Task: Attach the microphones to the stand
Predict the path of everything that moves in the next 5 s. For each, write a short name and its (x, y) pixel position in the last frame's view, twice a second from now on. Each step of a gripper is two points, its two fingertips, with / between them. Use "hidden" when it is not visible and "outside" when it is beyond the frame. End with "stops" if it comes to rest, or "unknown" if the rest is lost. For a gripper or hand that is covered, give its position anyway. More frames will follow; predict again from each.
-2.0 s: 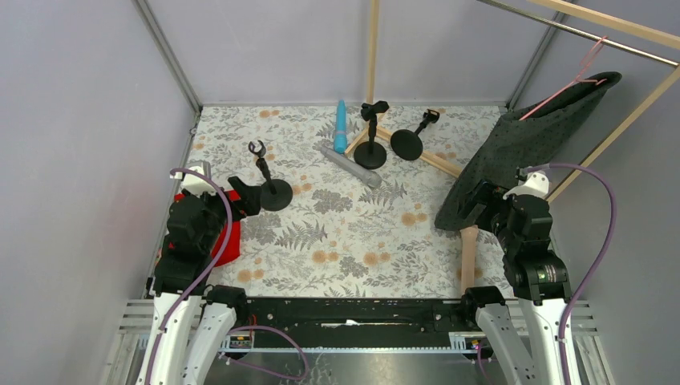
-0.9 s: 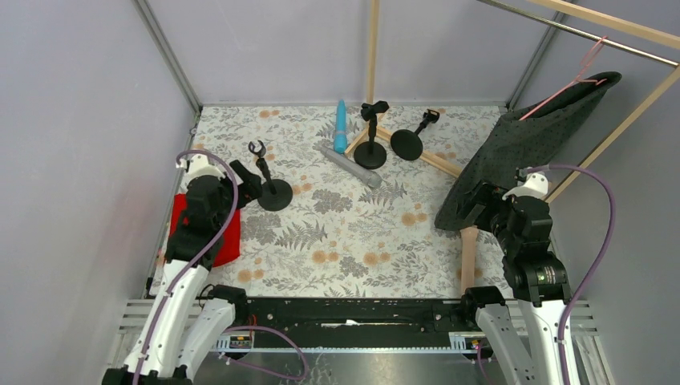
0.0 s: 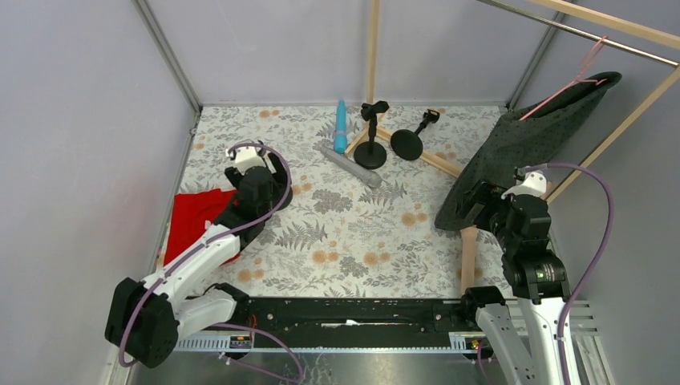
black microphone stand with round base: (271, 182) (271, 182) (271, 182) (273, 183) (296, 201) (319, 223) (323, 229) stops
peach microphone: (469, 261) (469, 261) (469, 261) (469, 261) (469, 261) (469, 261) (469, 261) (469, 261) (469, 261) (469, 261) (455, 263)
robot's left gripper: (252, 175)/(279, 165) (257, 170)/(277, 164) (255, 166)/(266, 162) (259, 164)/(266, 162) (285, 182)/(292, 182) (320, 210)/(327, 214) stops
robot's right gripper: (458, 195)/(489, 205) (458, 195)/(489, 205) (458, 195)/(489, 205) (458, 195)/(489, 205) (458, 196)/(489, 206) (449, 194)/(478, 201) (414, 202)/(439, 205) (396, 214)/(426, 220) (449, 218)/(475, 237) (457, 218)/(482, 237) (444, 229)/(468, 246)

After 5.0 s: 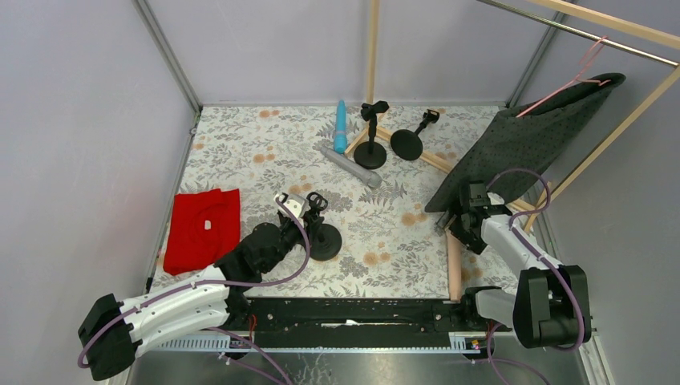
black microphone stand with round base: (323, 230) (323, 230) (324, 230) (330, 234) (340, 242) (343, 250) stops
peach microphone: (455, 263) (440, 258) (430, 259) (425, 254) (418, 239) (418, 217) (417, 186) (391, 163) (348, 168) (332, 178) (320, 187)
robot's left gripper: (316, 212)/(322, 216) (316, 212)/(322, 216) (316, 212)/(323, 216) (330, 218)/(335, 222) (344, 225)/(348, 231) (348, 232)/(352, 240) (344, 234)/(351, 246) (343, 230)/(350, 243) (344, 231)/(350, 244) (346, 229)/(353, 245) (350, 226)/(356, 239)
robot's right gripper: (444, 229)/(468, 246) (440, 235)/(451, 243) (425, 234)/(443, 245) (429, 236)/(439, 243) (415, 219)/(424, 223) (414, 199)/(421, 199) (411, 179)/(418, 172) (390, 157)/(395, 144) (323, 180)/(324, 161) (307, 193)/(308, 176) (309, 193)/(311, 176)

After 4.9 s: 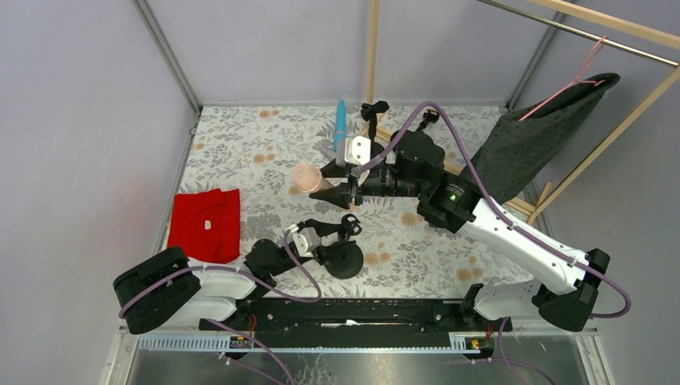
peach microphone: (320, 186) (322, 191) (324, 196) (325, 199) (326, 202) (328, 204) (341, 208) (356, 203) (370, 198) stops
robot's right gripper: (309, 193)/(311, 176) (311, 198)/(312, 181) (312, 201)/(314, 184) (316, 207)/(317, 189) (316, 208)/(317, 191) (317, 212)/(317, 195) (330, 213)/(332, 196) (342, 200)/(349, 184) (360, 199)/(368, 185) stops

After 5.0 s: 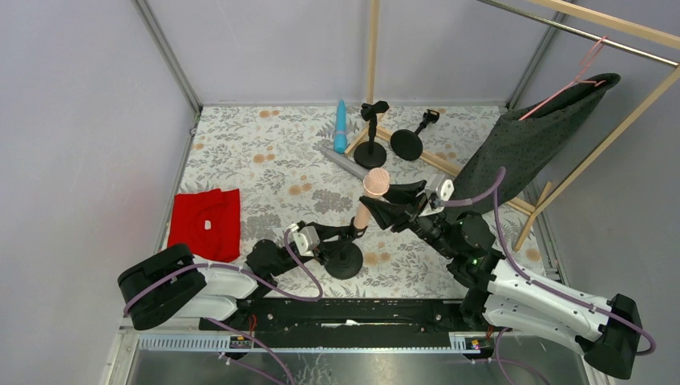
peach microphone: (371, 195) (355, 193) (344, 197) (349, 198) (352, 198) (350, 197) (351, 199) (353, 201) (352, 203) (339, 201) (323, 205)
robot's right gripper: (359, 197)/(367, 186) (345, 195)/(353, 183) (332, 203)/(340, 189) (335, 205)/(344, 192) (338, 205)/(347, 193) (337, 204)/(347, 193) (336, 204)/(346, 193) (339, 208)/(350, 198) (341, 210)/(352, 200) (326, 209)/(337, 198) (316, 214)/(327, 202)

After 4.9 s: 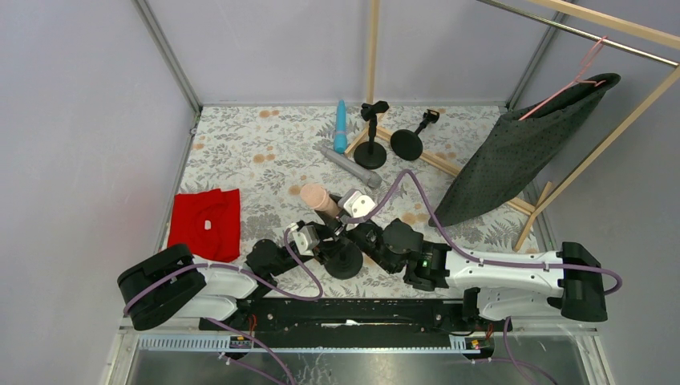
robot's left gripper: (351, 228)/(355, 235) (351, 228)/(355, 235) (348, 228)/(352, 235) (346, 229)/(350, 236) (342, 228)/(346, 235) (339, 227)/(344, 233) (338, 226)/(342, 232) (337, 225)/(342, 232) (337, 225)/(342, 231) (336, 223)/(340, 229) (333, 220)/(338, 226)
robot's right gripper: (316, 213)/(327, 202) (314, 216)/(325, 204) (312, 218)/(324, 206) (312, 220)/(324, 208) (313, 221)/(324, 209) (312, 222)/(324, 209) (313, 222)/(325, 210) (315, 222)/(326, 210) (319, 222)/(330, 210) (327, 222)/(337, 211) (324, 227)/(339, 207)

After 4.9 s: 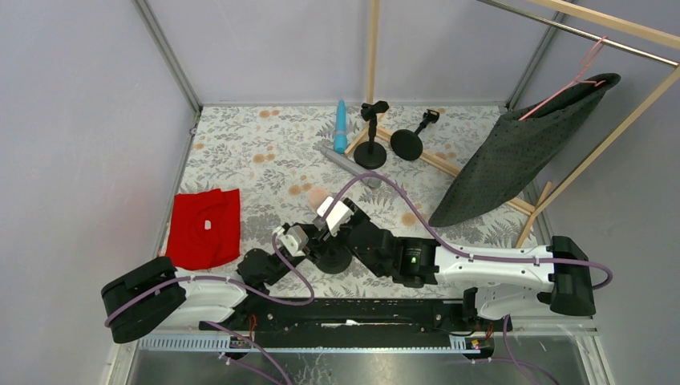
robot's right gripper: (324, 224)/(338, 207) (326, 228)/(349, 199) (316, 223)/(336, 197) (319, 204)/(331, 190) (317, 200)/(328, 188) (319, 199)/(331, 188) (321, 199)/(332, 188) (322, 200)/(334, 189) (322, 200)/(333, 190) (321, 200)/(333, 190) (312, 199)/(321, 187)

